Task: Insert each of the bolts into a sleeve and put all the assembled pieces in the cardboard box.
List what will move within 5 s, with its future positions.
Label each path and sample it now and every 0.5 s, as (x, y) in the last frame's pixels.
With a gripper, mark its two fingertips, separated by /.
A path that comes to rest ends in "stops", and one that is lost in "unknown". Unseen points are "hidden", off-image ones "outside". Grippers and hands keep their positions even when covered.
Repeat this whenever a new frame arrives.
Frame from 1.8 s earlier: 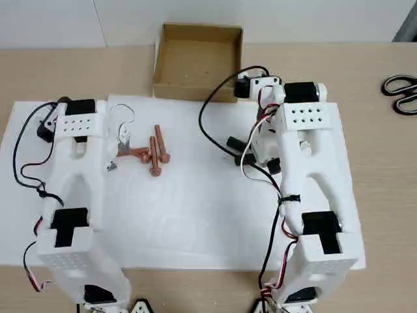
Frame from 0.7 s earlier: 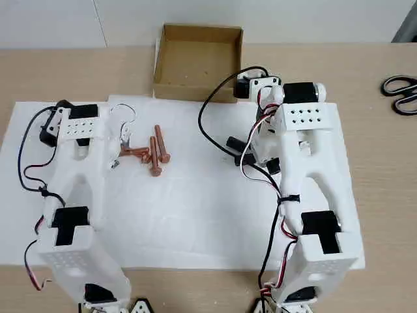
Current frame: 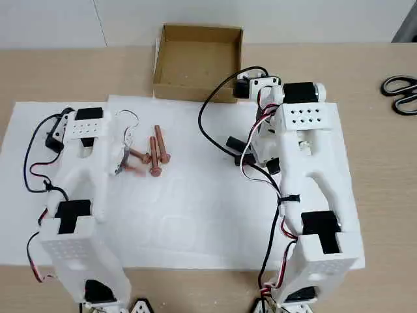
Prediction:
copper bolt: (129, 168) (126, 160) (117, 171) (118, 177) (114, 176) (112, 174) (103, 161) (99, 152) (110, 141) (136, 142) (164, 154)
left gripper: (117, 173)/(123, 163) (111, 158)/(120, 150) (112, 162)/(126, 162) (112, 169)/(125, 171) (108, 167)/(120, 168) (107, 164)/(119, 165) (97, 150)/(110, 150) (91, 137)/(106, 136) (102, 132)/(118, 129) (126, 133)/(143, 129) (152, 143)/(168, 139)
right gripper: (265, 166)/(280, 161) (265, 166)/(280, 161) (265, 167)/(280, 162) (264, 171)/(279, 167) (264, 171)/(279, 167) (263, 171)/(278, 166) (260, 166)/(276, 162) (254, 160)/(270, 154) (246, 170)/(262, 164) (227, 182)/(244, 174) (214, 187)/(230, 179)

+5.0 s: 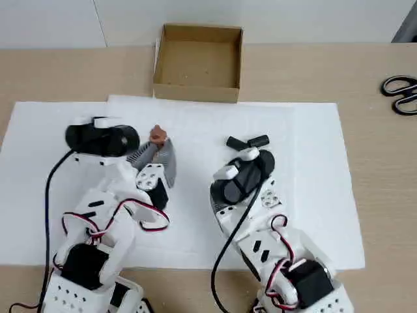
copper bolt: (164, 154) (186, 155) (190, 155) (192, 159) (193, 163) (195, 166) (196, 168) (198, 170) stops
left gripper: (152, 143)/(168, 139) (176, 143)/(192, 140) (178, 144)/(194, 140) (180, 149)/(195, 145) (182, 152)/(197, 148) (184, 155)/(199, 151) (185, 158)/(200, 154) (187, 159)/(202, 155) stops
right gripper: (214, 187)/(230, 179) (201, 197)/(217, 189) (199, 196)/(216, 188) (199, 196)/(216, 188) (199, 196)/(216, 189) (199, 198)/(216, 190) stops

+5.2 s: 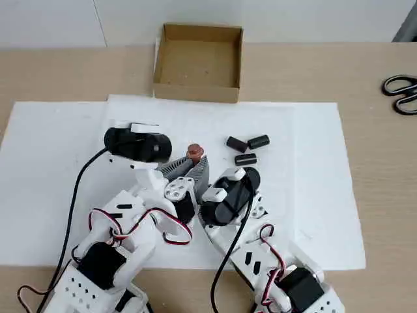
copper bolt: (201, 170) (200, 180) (201, 188) (203, 194) (208, 197) (212, 198) (237, 154) (228, 98) (214, 54) (217, 63) (218, 71)
left gripper: (191, 159)/(206, 156) (190, 169)/(206, 167) (190, 178)/(206, 177) (193, 183)/(208, 184) (176, 189)/(194, 200) (124, 181)/(153, 188) (80, 181)/(111, 182) (72, 181)/(102, 181) stops
right gripper: (200, 201)/(216, 193) (199, 201)/(215, 193) (198, 201)/(214, 193) (198, 202)/(214, 194) (201, 201)/(217, 193) (202, 198)/(219, 192) (230, 157)/(245, 151) (222, 104)/(236, 99) (209, 61)/(223, 57) (209, 71)/(226, 67) (213, 75)/(231, 71)

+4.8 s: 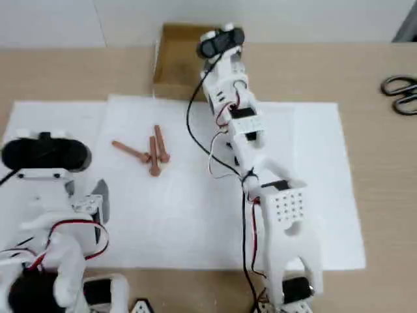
black sleeve: (237, 144) (237, 144) (237, 144) (237, 144) (237, 144) hidden hidden hidden hidden hidden (254, 117)
right gripper: (210, 77)/(227, 72) (218, 73)/(237, 68) (232, 84)/(253, 78) (257, 133)/(280, 127) (254, 139)/(276, 132) (239, 140)/(259, 134) (229, 142)/(247, 136) (229, 146)/(245, 138) (229, 149)/(243, 140) (231, 143)/(243, 136) (246, 118)/(261, 114)

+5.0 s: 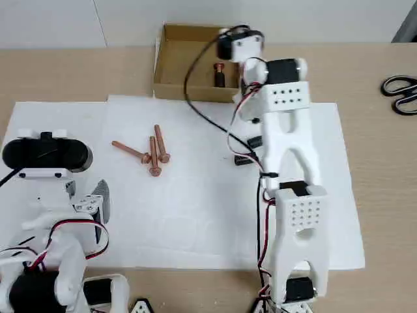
black sleeve: (254, 117) (257, 142) (260, 167) (263, 186) (265, 185) (265, 189) (266, 185) (268, 182) (270, 174) (271, 170) (271, 170)
left gripper: (72, 181)/(102, 180) (72, 181)/(102, 180) (72, 181)/(102, 180) (72, 181)/(102, 180) (72, 181)/(102, 180) (72, 181)/(102, 180) (72, 181)/(102, 180) (72, 181)/(102, 180) (106, 149)/(131, 149) (131, 132)/(152, 132) (143, 137)/(160, 136)
right gripper: (246, 118)/(261, 114) (249, 142)/(264, 138) (252, 166)/(267, 163) (255, 186)/(270, 182) (257, 185)/(272, 181) (257, 188)/(272, 185) (258, 186)/(273, 181) (260, 183)/(275, 178) (262, 174)/(277, 169) (263, 169)/(278, 164) (263, 169)/(278, 164)

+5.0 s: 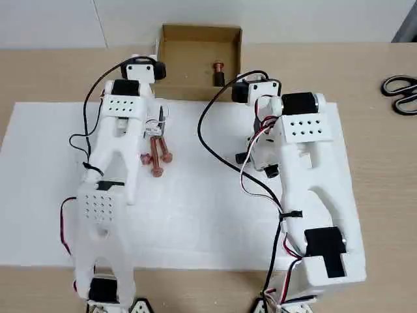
copper bolt: (156, 158) (155, 158) (158, 156) (160, 155) (160, 163) (160, 163) (160, 164) (158, 161) (147, 138) (146, 114) (179, 118)
copper bolt: (163, 145) (171, 143) (171, 143) (171, 143) (171, 143) (171, 143) (171, 143) (171, 143) (171, 143) (171, 143) hidden
copper bolt: (133, 153) (133, 153) hidden (128, 156) (127, 162) (126, 164) hidden hidden hidden (126, 165) hidden
left gripper: (143, 137)/(160, 136) (145, 138)/(161, 138) (152, 134)/(166, 135) (155, 131)/(169, 133) (155, 136)/(169, 139) (153, 148)/(169, 150) (155, 153)/(170, 155) (154, 151)/(167, 153) (142, 127)/(157, 128) (139, 103)/(156, 101) (172, 106)/(190, 104)
right gripper: (263, 169)/(278, 164) (263, 169)/(278, 164) (263, 169)/(278, 164) (263, 169)/(278, 164) (263, 169)/(278, 164) (263, 169)/(278, 164) (263, 169)/(278, 164) (263, 169)/(278, 164) (265, 161)/(280, 156) (274, 158)/(293, 153) (273, 164)/(292, 159)

